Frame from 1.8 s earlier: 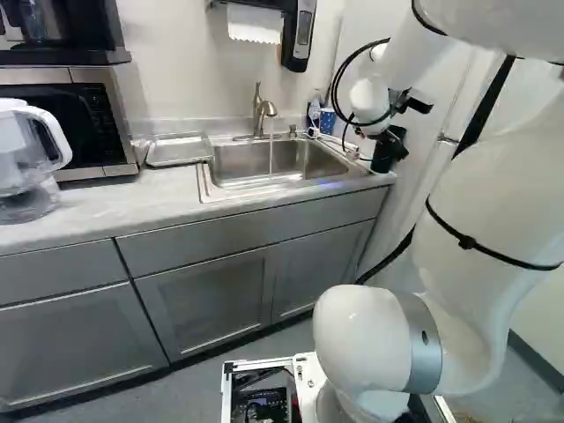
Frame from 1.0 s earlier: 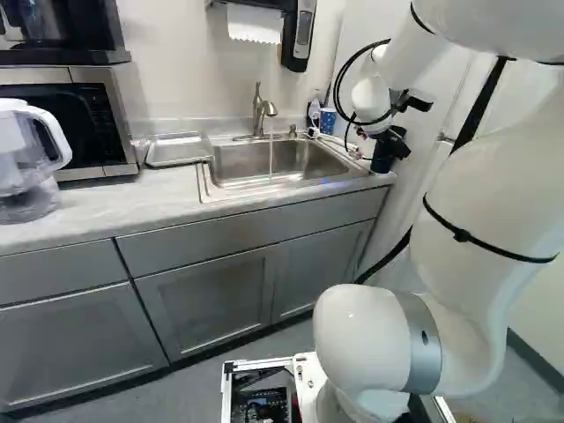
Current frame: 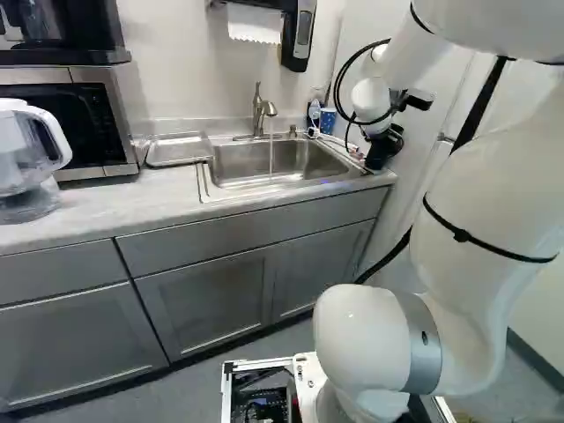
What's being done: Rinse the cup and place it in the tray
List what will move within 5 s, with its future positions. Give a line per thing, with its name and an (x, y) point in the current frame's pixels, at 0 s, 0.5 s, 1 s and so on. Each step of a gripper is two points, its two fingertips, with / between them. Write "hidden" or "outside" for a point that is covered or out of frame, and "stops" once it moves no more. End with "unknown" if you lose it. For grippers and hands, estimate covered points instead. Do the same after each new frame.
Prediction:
dark blue cup: (382, 147) (380, 141) (368, 130) (359, 125) (350, 121) (340, 118) (329, 115) (320, 117) (315, 123) (311, 130) (308, 144)
black robot gripper: (372, 141)/(395, 148) (370, 135)/(393, 143) (358, 123)/(382, 131) (348, 118)/(373, 126) (340, 115)/(364, 122) (330, 112)/(354, 118) (317, 111)/(341, 114) (309, 112)/(333, 115) (304, 117)/(327, 120) (299, 124)/(323, 126) (295, 138)/(319, 137)

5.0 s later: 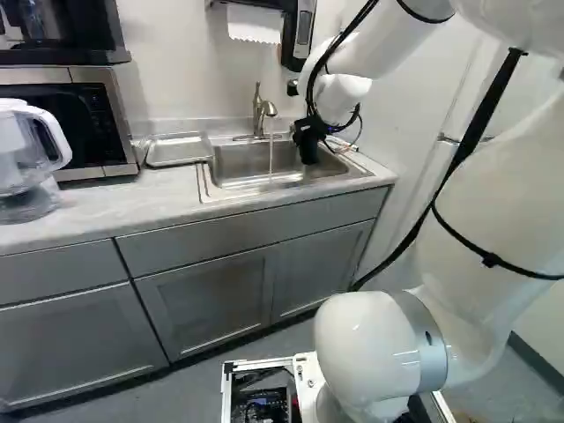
dark blue cup: (308, 144) (299, 146) (293, 149) (290, 150) (284, 150) (279, 149) stops
black robot gripper: (295, 138)/(319, 137) (287, 142)/(311, 140) (280, 142)/(304, 142) (277, 142)/(301, 144) (272, 143)/(296, 144) (267, 144)/(291, 142) stops

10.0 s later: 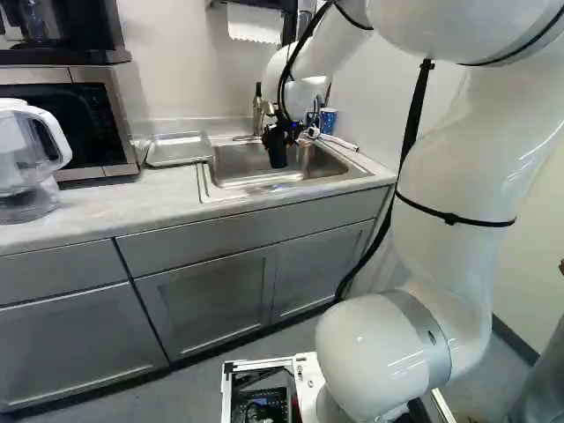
dark blue cup: (276, 147) (276, 147) (267, 147) (258, 148) (249, 148) (247, 137) (244, 125) (241, 115) (239, 106) (239, 100) (238, 100)
black robot gripper: (264, 142)/(287, 140) (264, 142)/(287, 140) (255, 142)/(278, 140) (246, 142)/(270, 140) (236, 143)/(261, 140) (234, 131)/(258, 129) (231, 120)/(256, 117) (228, 108)/(254, 107) (226, 99)/(253, 98) (225, 92)/(252, 93) (225, 91)/(252, 94)

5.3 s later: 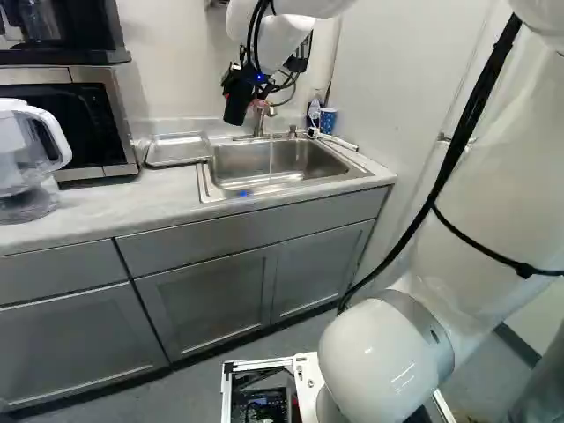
black robot gripper: (226, 89)/(252, 96) (227, 87)/(252, 100) (231, 85)/(250, 103) (235, 84)/(249, 106) (240, 83)/(247, 109) (243, 83)/(245, 110) stops

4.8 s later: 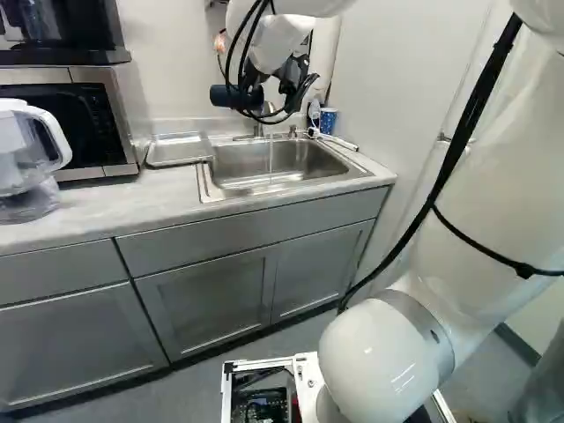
black robot gripper: (246, 84)/(243, 111) (246, 84)/(243, 111) (247, 85)/(242, 111) (247, 85)/(242, 111) (245, 84)/(243, 111) (243, 83)/(245, 110) (241, 83)/(246, 110) (237, 84)/(248, 107) (233, 85)/(250, 104) (229, 87)/(251, 101) (226, 89)/(252, 97)

